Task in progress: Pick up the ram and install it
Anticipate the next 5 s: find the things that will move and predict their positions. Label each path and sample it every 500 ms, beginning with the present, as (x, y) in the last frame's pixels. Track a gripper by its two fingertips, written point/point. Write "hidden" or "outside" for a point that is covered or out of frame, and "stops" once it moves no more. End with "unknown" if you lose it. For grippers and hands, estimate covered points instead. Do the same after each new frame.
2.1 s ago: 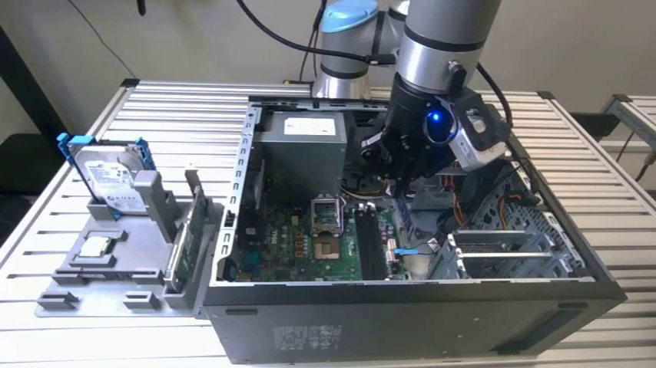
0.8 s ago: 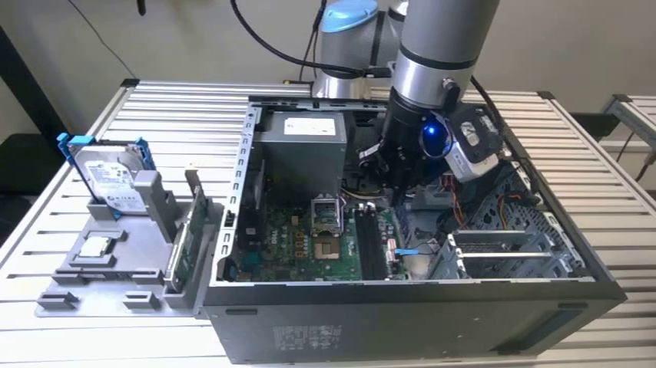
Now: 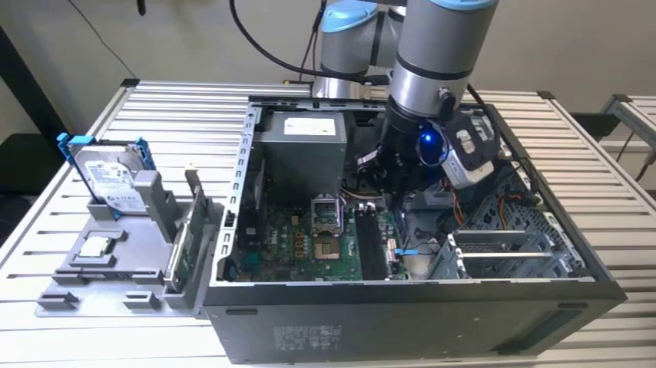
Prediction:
RAM stick: (398, 223) (397, 224) (396, 225) (395, 225) (394, 227) (392, 228) (391, 230) (389, 232) stops
gripper: (395, 207)/(392, 207) (394, 209)/(391, 210) (394, 210)/(391, 210) (392, 210)/(389, 210) (391, 213)/(388, 213) (389, 216)/(386, 216) (387, 218)/(384, 219) (386, 221)/(383, 221) stops

